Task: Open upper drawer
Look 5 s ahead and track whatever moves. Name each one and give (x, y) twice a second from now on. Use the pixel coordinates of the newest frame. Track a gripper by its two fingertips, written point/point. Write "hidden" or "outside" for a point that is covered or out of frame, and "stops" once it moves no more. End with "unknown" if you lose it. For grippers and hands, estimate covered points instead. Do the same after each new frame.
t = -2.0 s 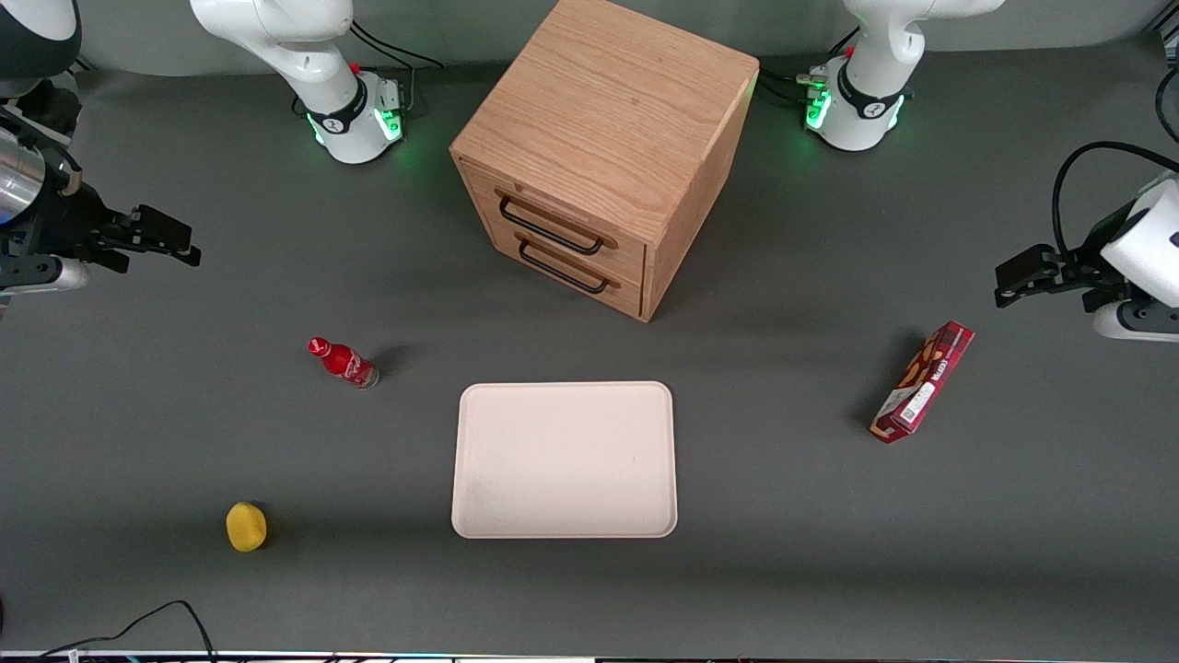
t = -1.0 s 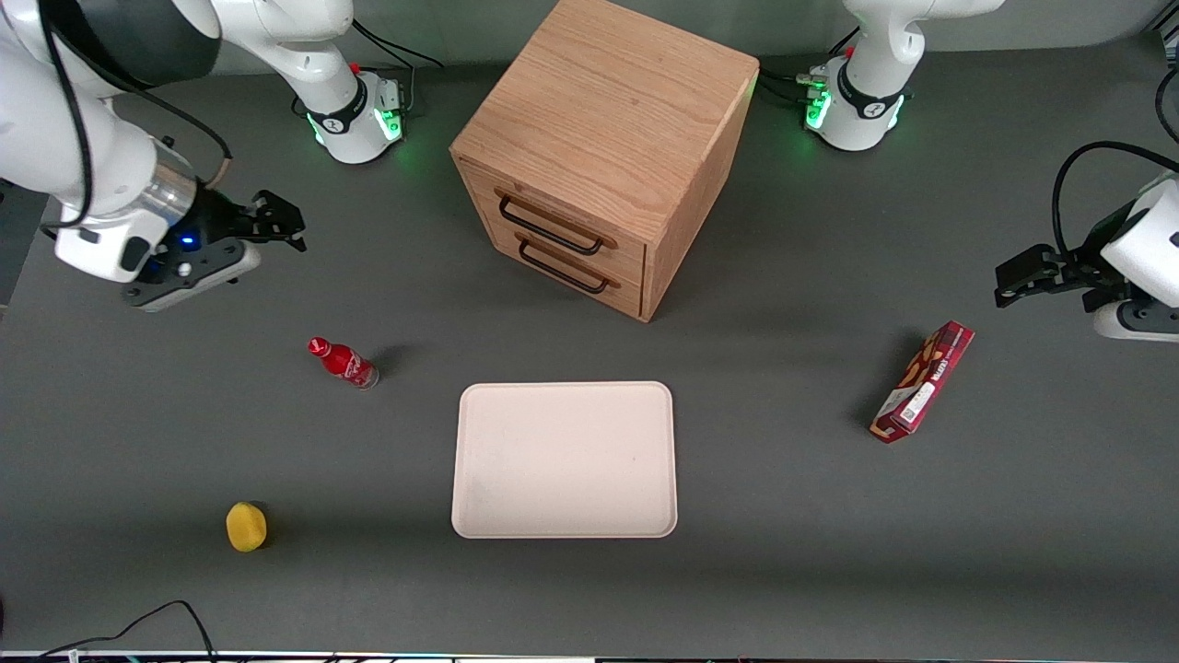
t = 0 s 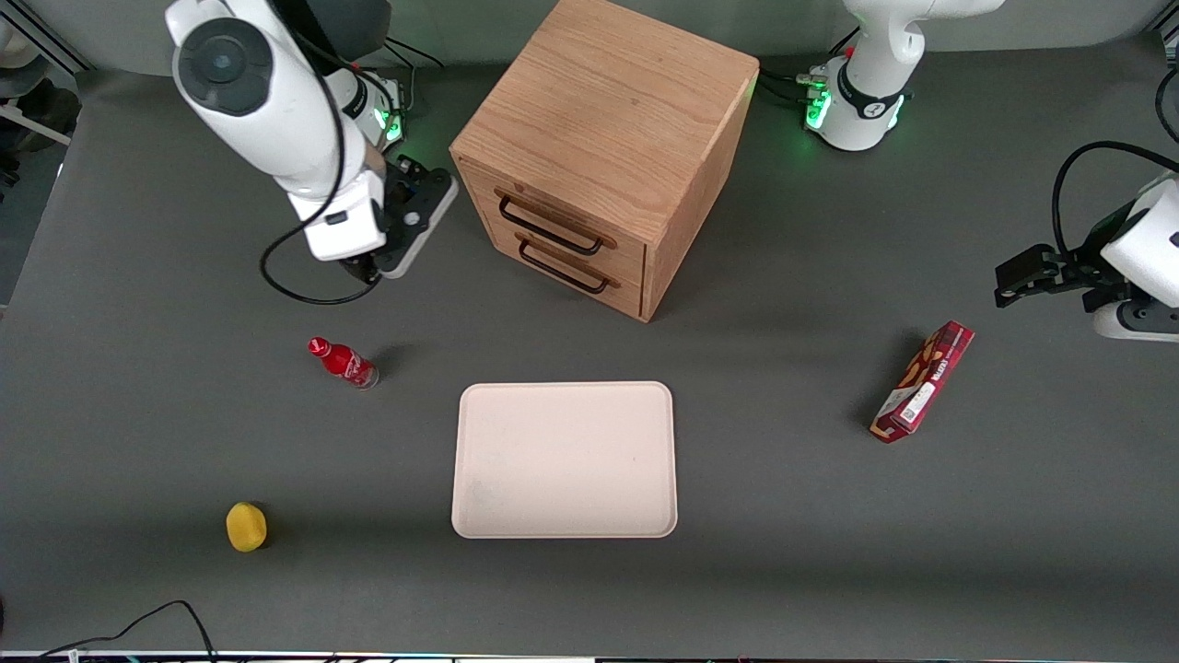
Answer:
gripper: (392, 270)/(429, 215) (437, 284)/(470, 229) (488, 273)/(522, 222) (510, 263)/(541, 212) (516, 265)/(546, 214) (518, 273)/(549, 223) (518, 280)/(549, 231) (523, 284)/(553, 234) (527, 289)/(556, 239) (525, 301)/(554, 251) (517, 312)/(544, 261)

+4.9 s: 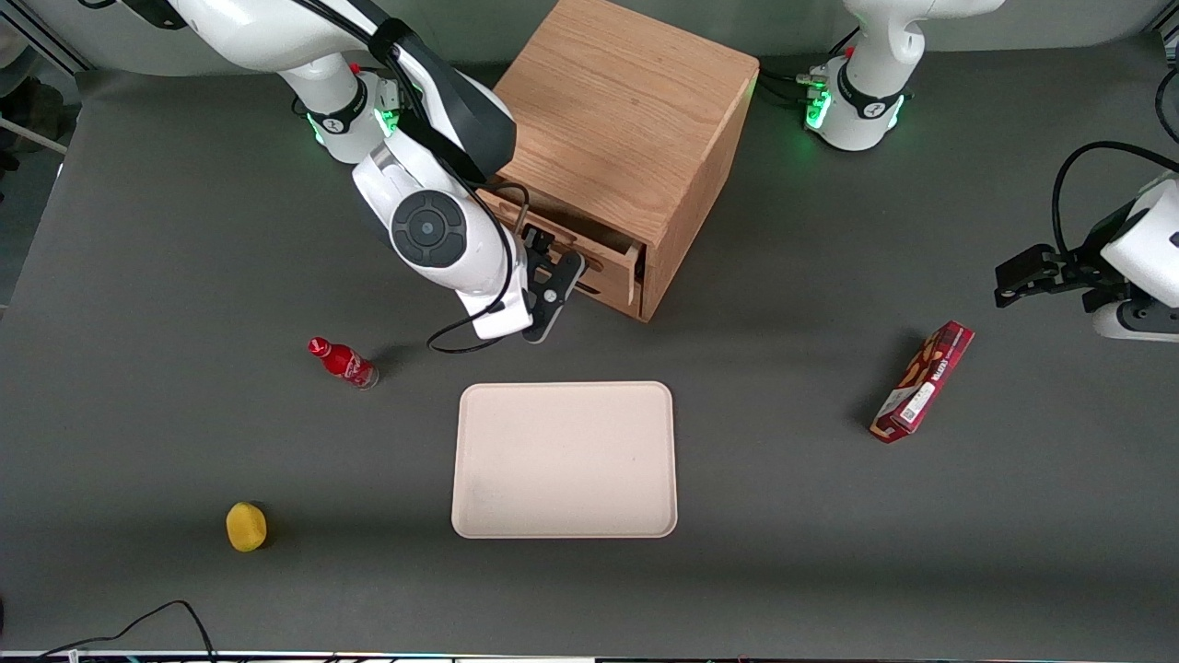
wooden upper drawer with black handle: (582, 171) (579, 176) (574, 184) (565, 200) (557, 212) (550, 227) (544, 237) (536, 250) (529, 263) (523, 273) (519, 280)
gripper: (517, 311)/(545, 260) (514, 315)/(542, 264) (508, 323)/(536, 273) (493, 337)/(522, 288) (480, 351)/(509, 300) (473, 371)/(503, 321) (474, 385)/(503, 333) (471, 392)/(498, 339) (450, 408)/(477, 354) (435, 419)/(462, 364) (429, 423)/(457, 368)

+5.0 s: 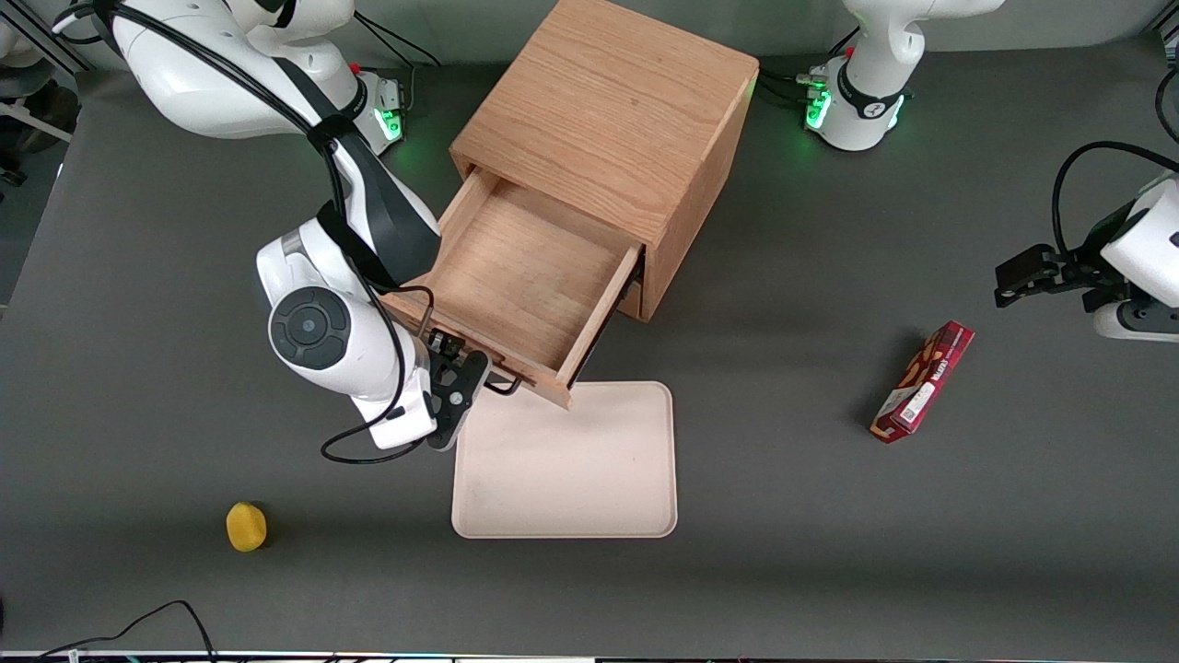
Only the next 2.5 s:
gripper: (429, 423)/(457, 368) (423, 420)/(453, 364) (394, 415)/(428, 355) (233, 365)/(291, 305) (149, 265)/(222, 229) (112, 199)/(183, 175)

